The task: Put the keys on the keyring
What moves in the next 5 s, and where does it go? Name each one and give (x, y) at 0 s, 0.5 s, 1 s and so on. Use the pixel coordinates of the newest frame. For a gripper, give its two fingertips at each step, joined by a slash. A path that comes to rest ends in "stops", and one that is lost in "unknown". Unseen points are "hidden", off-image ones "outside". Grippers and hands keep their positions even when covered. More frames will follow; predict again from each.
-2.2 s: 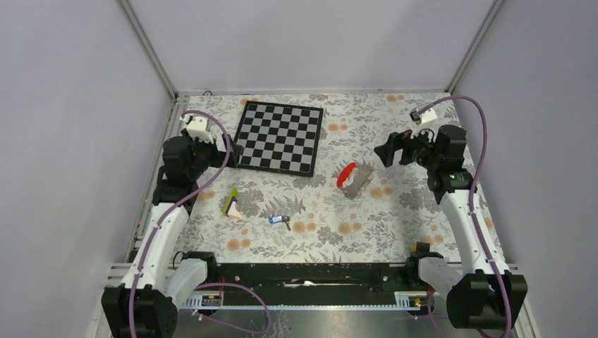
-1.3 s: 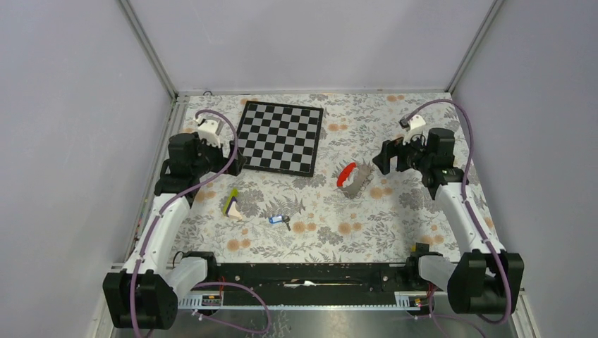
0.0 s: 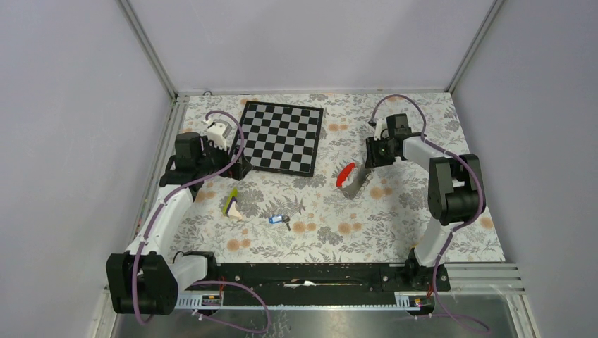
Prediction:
metal keyring holder with red handle: (353, 178) (353, 178) (353, 178) (353, 178) (353, 178) (351, 178) (341, 172) (328, 164) (331, 177) (335, 187) (330, 184)
robot's left gripper: (231, 159)/(252, 166) (231, 159)/(252, 166) (231, 158)/(252, 166) (231, 158)/(252, 166) (231, 158)/(252, 166) (231, 158)/(252, 165) (259, 142)/(275, 155) (314, 142)/(318, 151) (326, 155)/(327, 162) (330, 161)/(330, 164) (330, 165)/(330, 165)
robot's right gripper: (366, 167)/(373, 165) (367, 165)/(374, 164) (359, 166)/(368, 160) (363, 167)/(369, 161) (364, 165)/(366, 163) (365, 163)/(365, 163) (346, 150)/(346, 150) (334, 150)/(334, 150) (330, 161)/(330, 161) stops

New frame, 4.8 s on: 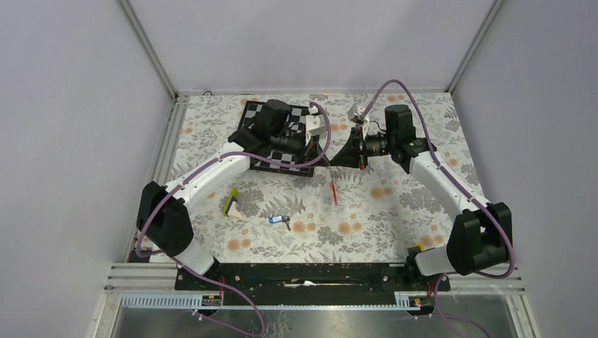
metal keyring holder with red handle: (333, 187) (323, 178) (328, 192) (328, 192) (316, 185) (311, 181) (316, 194) (322, 200) stops
robot's left gripper: (330, 164)/(330, 164) (329, 168)/(329, 168) (324, 173)/(324, 173) (323, 174)/(323, 174) (315, 168)/(315, 168) (313, 169)/(313, 169) (309, 181)/(309, 181) (320, 186)/(320, 186) stops
robot's right gripper: (330, 163)/(330, 163) (332, 170)/(332, 164) (335, 170)/(336, 162) (335, 170)/(336, 162) (336, 171)/(337, 162) (335, 175)/(336, 167) (333, 176)/(334, 170) (326, 180)/(326, 173) (327, 182)/(327, 175) (325, 188)/(325, 182) (323, 184)/(323, 184)

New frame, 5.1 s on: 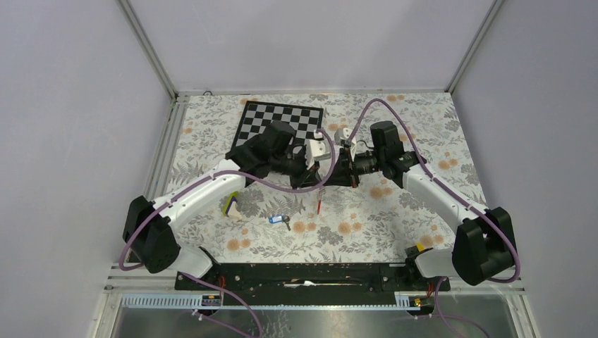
robot's left gripper: (321, 182)/(322, 184) (313, 163)/(315, 177) (313, 166)/(314, 172) (313, 166)/(313, 175) (313, 170)/(312, 177) (314, 171)/(314, 175) (314, 172)/(314, 172) (318, 173)/(318, 173) (317, 181)/(317, 181) stops
robot's right gripper: (323, 183)/(323, 183) (316, 169)/(316, 169) (314, 166)/(314, 166) (314, 167)/(314, 167) (314, 169)/(314, 169) (314, 169)/(314, 169) (315, 171)/(314, 170) (322, 181)/(322, 168) (322, 180)/(322, 173) (319, 179)/(319, 176) (318, 180)/(318, 180)

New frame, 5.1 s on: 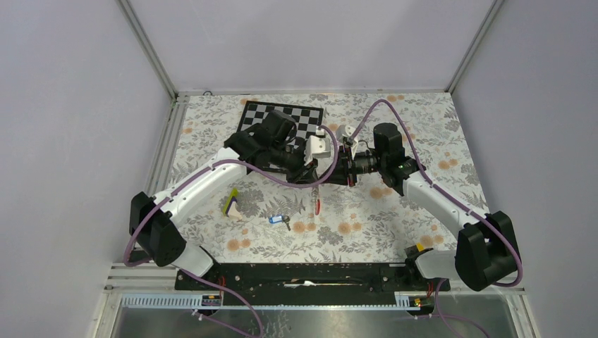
metal keyring holder with red handle: (316, 199) (314, 191) (313, 189) (313, 188) (317, 188) (321, 196) (318, 196) (309, 201) (298, 208) (305, 209) (319, 200)
robot's left gripper: (318, 178)/(318, 183) (308, 162)/(309, 170) (311, 163)/(311, 167) (311, 166)/(311, 166) (319, 170)/(319, 170) (315, 178)/(315, 178) (318, 178)/(318, 178) (306, 182)/(306, 182) (305, 196)/(305, 196) (308, 191)/(308, 191) (314, 181)/(314, 181)
robot's right gripper: (318, 180)/(318, 180) (314, 165)/(314, 165) (313, 164)/(313, 164) (313, 164)/(313, 163) (320, 175)/(321, 163) (323, 180)/(323, 170) (321, 180)/(322, 173) (326, 181)/(326, 173) (330, 182)/(330, 173) (327, 182)/(327, 176) (320, 182)/(319, 177)

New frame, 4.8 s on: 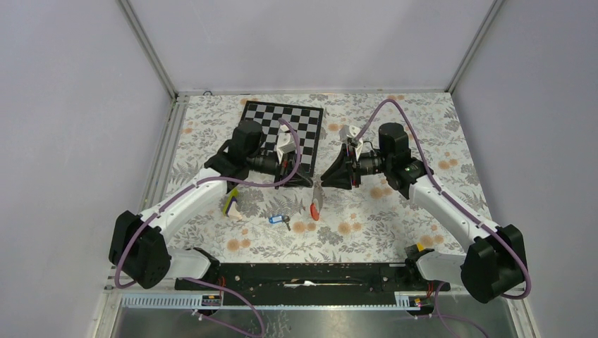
metal keyring holder with red handle: (317, 202) (322, 197) (311, 197) (309, 198) (315, 200) (318, 200) (308, 195) (298, 171) (293, 151) (280, 146) (273, 140)
robot's left gripper: (313, 184)/(313, 184) (315, 178)/(315, 178) (315, 179)/(315, 179) (315, 175)/(316, 177) (315, 176)/(315, 183) (316, 182)/(316, 184) (315, 182)/(315, 182) (298, 151)/(298, 151) (283, 130)/(283, 130) (276, 123)/(276, 123) (275, 121)/(275, 121)
robot's right gripper: (321, 184)/(320, 178) (318, 182)/(318, 178) (318, 178)/(318, 178) (317, 182)/(317, 182) (318, 182)/(318, 182) (318, 182)/(318, 182) (317, 188)/(318, 173) (321, 185)/(326, 163) (299, 215)/(301, 196) (280, 211)/(284, 198) (282, 216)/(287, 206)

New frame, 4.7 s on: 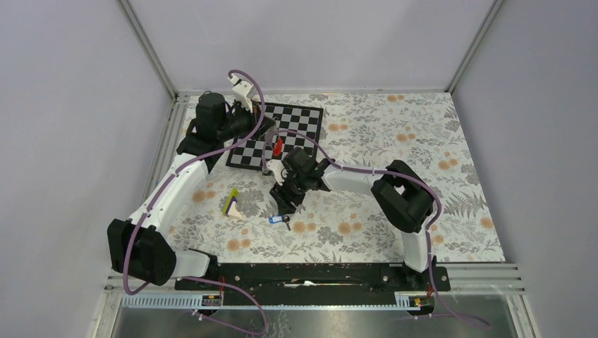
metal keyring holder with red handle: (274, 143) (272, 138) (273, 133) (279, 138) (284, 147) (287, 155) (299, 188) (300, 207) (297, 208) stops
key with blue tag: (279, 221) (279, 221) (280, 223) (282, 216) (290, 207) (306, 200) (315, 193) (311, 200) (307, 204) stops
robot's left gripper: (275, 121)/(275, 121) (275, 121)/(275, 121) (275, 121)/(275, 121) (275, 123)/(275, 123) (276, 124)/(276, 124) (283, 134)/(283, 134) (295, 174)/(295, 174) (299, 192)/(299, 192) (299, 198)/(299, 198) stops
robot's right gripper: (280, 214)/(285, 202) (282, 215)/(285, 208) (282, 217)/(283, 214) (284, 214)/(284, 214) (289, 202)/(289, 202) (308, 193)/(308, 193) (317, 184)/(317, 184) (312, 198)/(312, 198) (308, 198)/(308, 198) stops

